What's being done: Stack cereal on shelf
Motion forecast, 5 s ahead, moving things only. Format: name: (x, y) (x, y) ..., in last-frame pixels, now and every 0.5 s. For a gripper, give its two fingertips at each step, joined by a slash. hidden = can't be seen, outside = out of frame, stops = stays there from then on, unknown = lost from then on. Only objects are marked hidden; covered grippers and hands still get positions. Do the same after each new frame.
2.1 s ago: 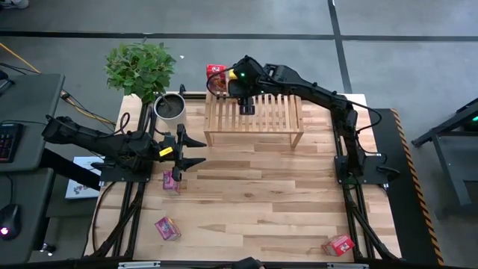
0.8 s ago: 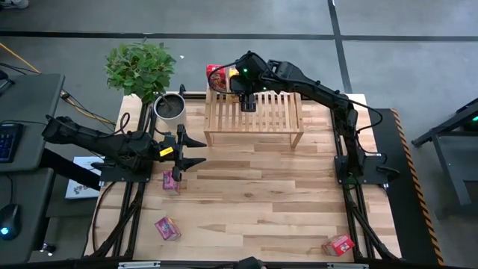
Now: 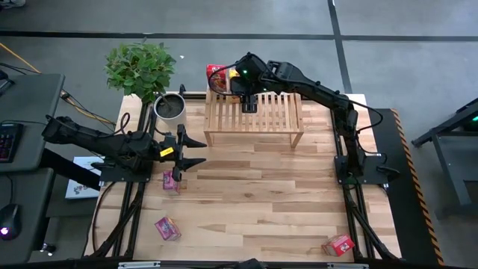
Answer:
robot's right gripper: (237, 95)/(237, 84) (241, 96)/(241, 85) (238, 96)/(239, 86) (236, 94)/(238, 84) (238, 99)/(238, 88) (237, 95)/(237, 85) (237, 98)/(237, 88) (237, 98)/(237, 86) (236, 96)/(236, 81) (249, 106)/(250, 91) (264, 140)/(261, 128)

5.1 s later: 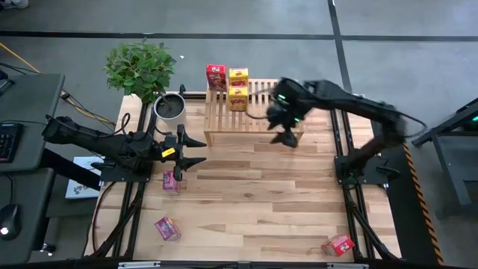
robot's left gripper: (207, 146)/(207, 158) (206, 143)/(206, 156) (204, 157)/(205, 167) (171, 170)/(178, 175) (166, 170)/(173, 176) (164, 167)/(176, 176) (156, 174)/(170, 180) (160, 172)/(174, 176) (161, 173)/(176, 178) (162, 178)/(177, 181) (164, 178)/(176, 181)
robot's right gripper: (271, 143)/(268, 131) (288, 147)/(287, 133) (296, 148)/(294, 134) (293, 150)/(291, 136) stops

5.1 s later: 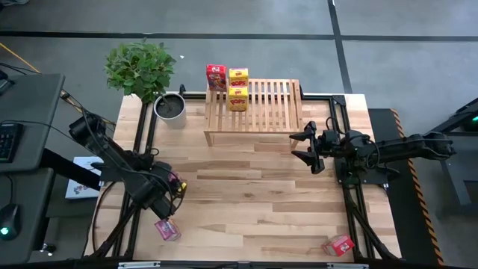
purple cereal box: (171, 182) (194, 166) (226, 161) (238, 158) (239, 162) (239, 158) (244, 148) (256, 122) (268, 97) (267, 81) (261, 82)
robot's left gripper: (165, 178)/(175, 181) (185, 154)/(190, 158) (225, 157)/(226, 164) (233, 152)/(233, 159) (232, 155)/(232, 162) (236, 152)/(236, 160) (237, 150)/(237, 160) (226, 140)/(227, 153) (214, 139)/(213, 151) (212, 133)/(213, 146) (212, 132)/(212, 145)
robot's right gripper: (292, 151)/(290, 137) (295, 148)/(292, 134) (291, 157)/(287, 142) (268, 169)/(264, 154) (246, 169)/(245, 154) (238, 168)/(237, 153) (239, 164)/(239, 157) (260, 158)/(260, 150) (274, 111)/(277, 104) (260, 86)/(261, 81) (261, 88)/(262, 82)

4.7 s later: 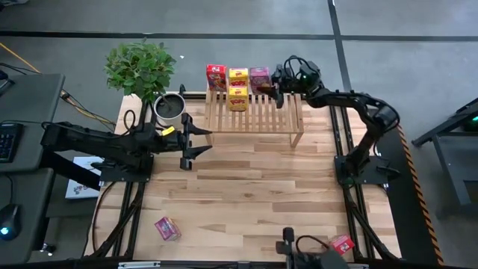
robot's right gripper: (257, 88)/(258, 82) (259, 89)/(260, 83) (258, 86)/(260, 80) (258, 88)/(259, 82) (258, 89)/(260, 81) (262, 90)/(263, 81) (262, 89)/(264, 81) (265, 92)/(266, 83) (273, 94)/(274, 86) (279, 114)/(278, 105) (283, 169)/(280, 162)

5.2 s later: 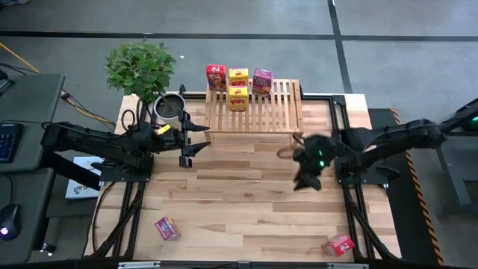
robot's right gripper: (294, 190)/(293, 183) (317, 223)/(321, 216) (332, 222)/(336, 209) (332, 249)/(335, 235) (342, 257)/(342, 241) (342, 257)/(339, 241) (347, 266)/(341, 250) (347, 258)/(341, 242) (345, 255)/(338, 240) stops

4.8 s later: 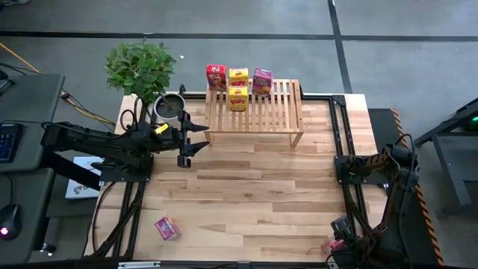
robot's right gripper: (343, 254)/(336, 240) (344, 259)/(336, 245) (342, 259)/(335, 244) (342, 259)/(335, 245) (341, 258)/(333, 244) (345, 262)/(337, 247) outside/(341, 254) outside/(337, 264) (304, 268)/(312, 260) outside outside/(354, 266)

